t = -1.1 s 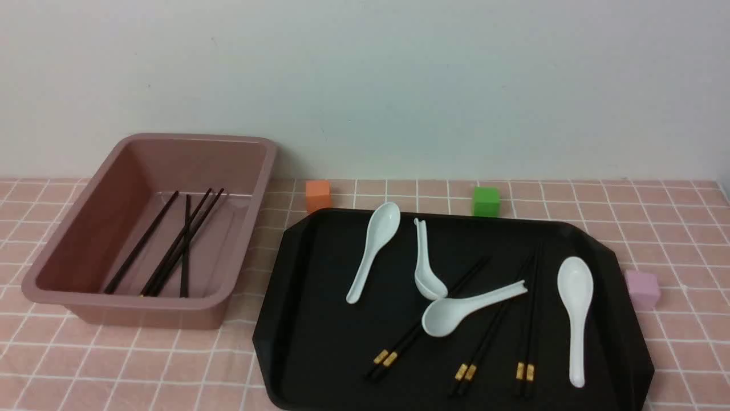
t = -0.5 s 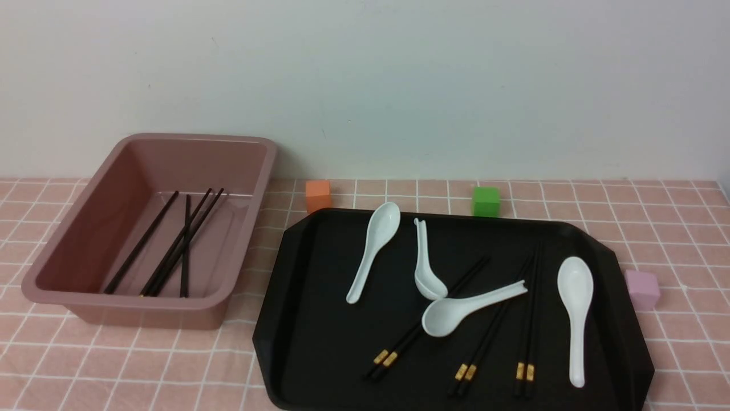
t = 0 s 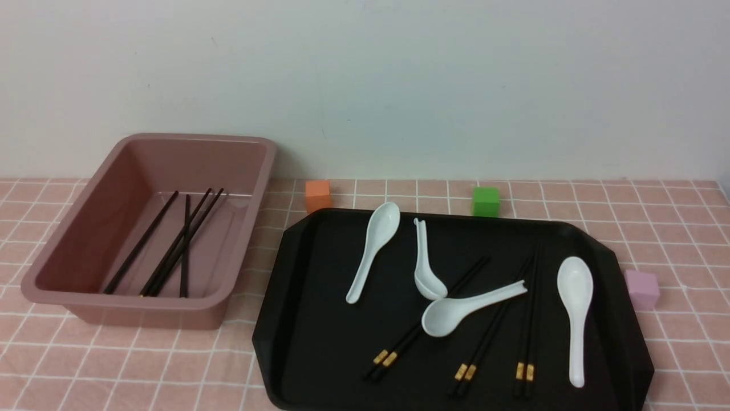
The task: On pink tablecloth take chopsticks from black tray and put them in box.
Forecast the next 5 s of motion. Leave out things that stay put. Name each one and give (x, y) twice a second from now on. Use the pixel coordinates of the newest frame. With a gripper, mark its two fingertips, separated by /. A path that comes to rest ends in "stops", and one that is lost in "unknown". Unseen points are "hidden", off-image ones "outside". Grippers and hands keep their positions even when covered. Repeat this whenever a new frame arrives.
pair of black chopsticks with gold bands: (428, 319) (428, 319) (428, 319) (428, 319) (428, 319) (428, 318) (429, 318) (433, 306) (414, 243) (270, 187) (194, 211)
robot's left gripper: outside (24, 398)/(24, 394) (41, 370)/(41, 370) (196, 366)/(196, 366) (379, 370)/(379, 370) (376, 349)/(396, 364) (374, 347)/(399, 368) (378, 352)/(386, 360) (389, 291)/(400, 298) (201, 247)/(214, 249) (162, 260)/(176, 261)

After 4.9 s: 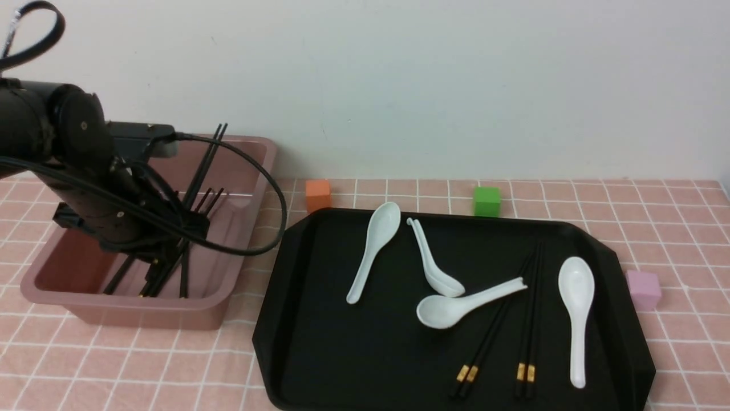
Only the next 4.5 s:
pair of black chopsticks with gold bands: (188, 202) (218, 248) (224, 257) stops
robot's left gripper: (161, 257)/(174, 257) (142, 221)/(177, 220) (17, 234)/(17, 234) outside (0, 393)/(0, 393) outside outside stops

